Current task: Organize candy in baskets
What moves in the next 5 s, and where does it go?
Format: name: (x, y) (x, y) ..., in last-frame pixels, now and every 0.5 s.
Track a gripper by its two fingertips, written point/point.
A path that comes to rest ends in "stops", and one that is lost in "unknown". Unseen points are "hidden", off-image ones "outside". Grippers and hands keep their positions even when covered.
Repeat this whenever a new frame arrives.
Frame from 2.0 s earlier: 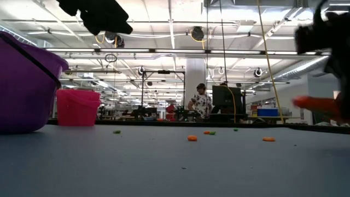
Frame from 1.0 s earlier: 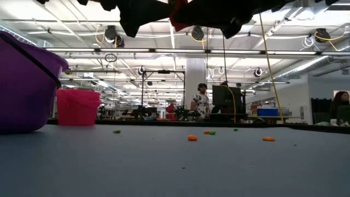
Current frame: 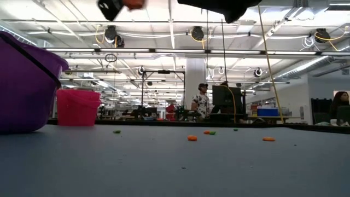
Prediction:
orange candy packet: (133, 1) hidden hidden (77, 29) (81, 54) (80, 79) (80, 90) hidden hidden hidden hidden
robot's left gripper: outside outside outside (86, 31)/(89, 28) (87, 52)/(91, 52) (82, 81)/(85, 82) (80, 94)/(84, 96) (78, 93)/(85, 95) (100, 53)/(106, 51) (120, 25)/(122, 16) (129, 15)/outside
robot's right gripper: outside/(180, 0) (182, 15)/(182, 25) (183, 19)/(183, 29) (182, 22)/(183, 31) (184, 28)/(185, 37) (185, 30)/(185, 39) (185, 32)/(186, 41) (186, 32)/(186, 42) (188, 32)/(186, 43) (271, 15)/(256, 40) outside

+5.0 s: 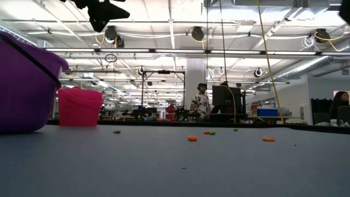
brown candy packet: hidden hidden (346, 96) (268, 32) hidden hidden hidden (114, 1) (44, 19) hidden hidden
robot's left gripper: (129, 15)/outside (132, 22)/(129, 8) (133, 20)/(130, 5) (126, 3)/outside (122, 4)/outside outside outside outside (47, 18)/(44, 11) (11, 62)/(8, 60) (18, 57)/(12, 49)
robot's right gripper: outside outside outside (294, 69)/(291, 71) (187, 5)/(187, 7) (156, 1)/(157, 3) outside/(149, 0) outside outside/(169, 17) (170, 3)/(170, 22) (166, 2)/(167, 22)

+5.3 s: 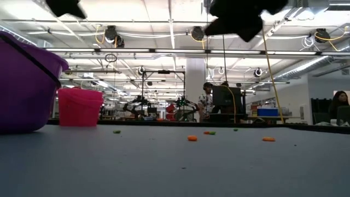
orange and yellow candy packet: hidden hidden hidden hidden (238, 34) (173, 8) (165, 11) (151, 3) (129, 12) (105, 41) (93, 71)
robot's left gripper: (82, 22)/(75, 6) (118, 2)/outside (132, 4)/outside (138, 11)/outside (150, 3)/outside (166, 7)/outside (177, 15)/outside outside (137, 11)/(138, 6) (112, 43)/(114, 43) (94, 73)/(97, 74)
robot's right gripper: (210, 14)/(206, 32) outside outside outside (233, 43)/(233, 43) (172, 21)/(172, 22) (165, 21)/(166, 21) (162, 1)/(164, 11) outside/(167, 8) outside/(168, 11) (169, 3)/(170, 17)

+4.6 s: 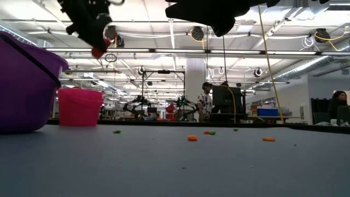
orange and yellow candy packet: (101, 48) (91, 77) (87, 86) (92, 90) stops
robot's left gripper: (105, 51)/(108, 51) (92, 78)/(94, 79) (84, 89)/(88, 91) (94, 67)/(100, 69) (114, 33)/(115, 27) outside (142, 3)/outside outside outside (155, 19)/(150, 1) (153, 38)/(149, 25)
robot's right gripper: outside/(169, 13) (169, 3)/(170, 17) (169, 3)/(170, 17) (169, 3)/(170, 17) (201, 21)/(198, 34) outside outside outside outside outside outside

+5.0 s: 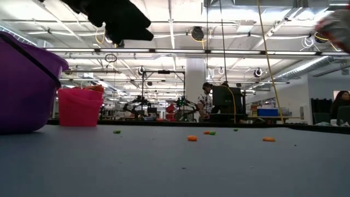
orange and white candy packet: (337, 28) (244, 41) (221, 51) (197, 62) (173, 73) (151, 51) (139, 33) (134, 25) (124, 22) (106, 38) (84, 70)
robot's left gripper: (153, 38)/(149, 25) (152, 18)/outside (153, 17)/outside (151, 33)/(140, 16) (143, 36)/(134, 21) (144, 39)/(135, 24) (149, 33)/(141, 15) (147, 23)/(145, 19) (137, 6)/(135, 2) (114, 38)/(115, 38) (89, 72)/(90, 73)
robot's right gripper: outside (247, 49)/(247, 50) (212, 76)/(213, 76) (186, 82)/(187, 82) (173, 81)/(174, 81) (148, 53)/(149, 54) (137, 40)/(138, 40) (135, 35)/(136, 36) outside/(170, 7) (206, 35)/(206, 49) (213, 51)/(213, 64)

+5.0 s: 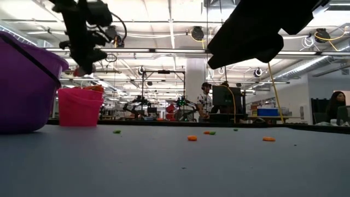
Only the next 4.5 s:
orange and white candy packet: (84, 70) (84, 76) (85, 81) (86, 87) stops
robot's left gripper: (89, 72)/(90, 73) (84, 92)/(85, 92) (83, 93)/(84, 95) (84, 75)/(89, 77) (112, 31)/(114, 24) outside (155, 29)/(150, 15) (167, 37)/(162, 24) (167, 35)/(163, 22) (168, 32)/(164, 19)
robot's right gripper: (213, 51)/(213, 64) (216, 48)/(216, 63) (220, 47)/(219, 62) (220, 47)/(218, 62) (233, 21)/(226, 39) outside/(313, 5) outside outside outside outside

